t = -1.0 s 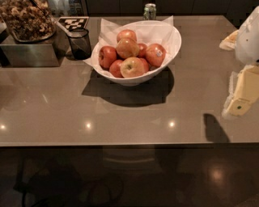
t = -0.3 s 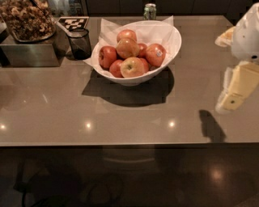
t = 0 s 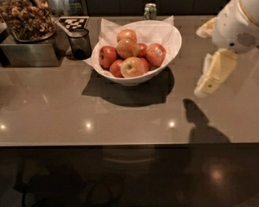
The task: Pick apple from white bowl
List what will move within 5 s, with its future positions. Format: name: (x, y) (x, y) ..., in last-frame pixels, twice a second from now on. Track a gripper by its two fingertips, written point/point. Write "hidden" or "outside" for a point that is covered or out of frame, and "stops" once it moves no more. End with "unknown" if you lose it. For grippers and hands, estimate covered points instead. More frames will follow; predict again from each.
robot gripper: (198, 94)/(198, 33) (179, 79)/(179, 25) (180, 77)/(183, 22) (170, 65)/(173, 18) (164, 57)/(167, 21) (160, 53)/(163, 26) (155, 55)/(156, 26) (149, 58)/(149, 30) (148, 64)/(146, 37) (149, 70)/(146, 44) (149, 70)/(147, 47)

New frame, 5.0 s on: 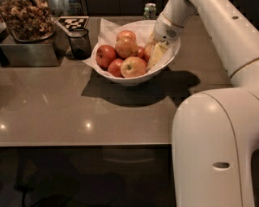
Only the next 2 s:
red apple with sticker: (154, 55) (154, 54) (159, 49) (160, 40) (161, 31)
robot gripper: (149, 70)/(147, 47) (152, 67)/(150, 47) (156, 63)/(155, 43) (156, 53)/(157, 34) (156, 43)/(159, 26)

